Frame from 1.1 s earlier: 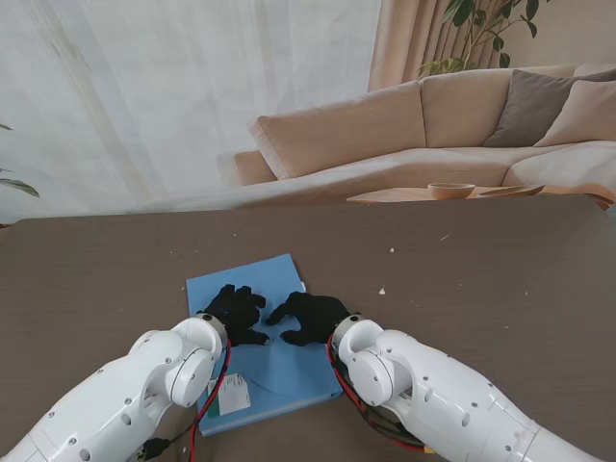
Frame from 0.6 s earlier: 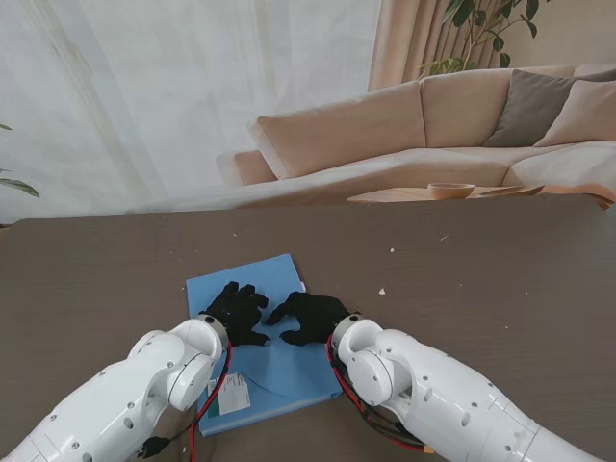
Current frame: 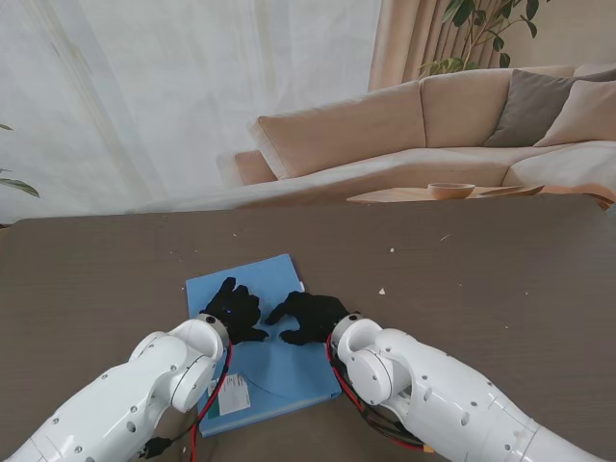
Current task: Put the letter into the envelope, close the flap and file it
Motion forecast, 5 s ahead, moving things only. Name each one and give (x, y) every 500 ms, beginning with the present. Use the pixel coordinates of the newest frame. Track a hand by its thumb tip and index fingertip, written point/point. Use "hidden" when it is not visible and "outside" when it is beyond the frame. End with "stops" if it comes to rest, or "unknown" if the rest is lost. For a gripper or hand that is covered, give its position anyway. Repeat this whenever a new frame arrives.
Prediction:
left hand: (268, 336)/(258, 315) (263, 334)/(256, 317) (265, 335)/(257, 317) (264, 339)/(256, 320) (260, 348)/(254, 326) (252, 360)/(254, 336) (247, 361)/(250, 337) (237, 345)/(241, 323) (238, 327)/(244, 291) (232, 339)/(234, 298) (225, 342)/(226, 301)
right hand: (281, 335)/(267, 322) (282, 334)/(268, 322) (282, 334)/(268, 322) (281, 334)/(268, 322) (279, 334)/(265, 322) (279, 334)/(265, 321) (280, 332)/(265, 320) (282, 328)/(267, 315) (285, 300)/(276, 273) (289, 325)/(281, 286) (285, 335)/(279, 295)

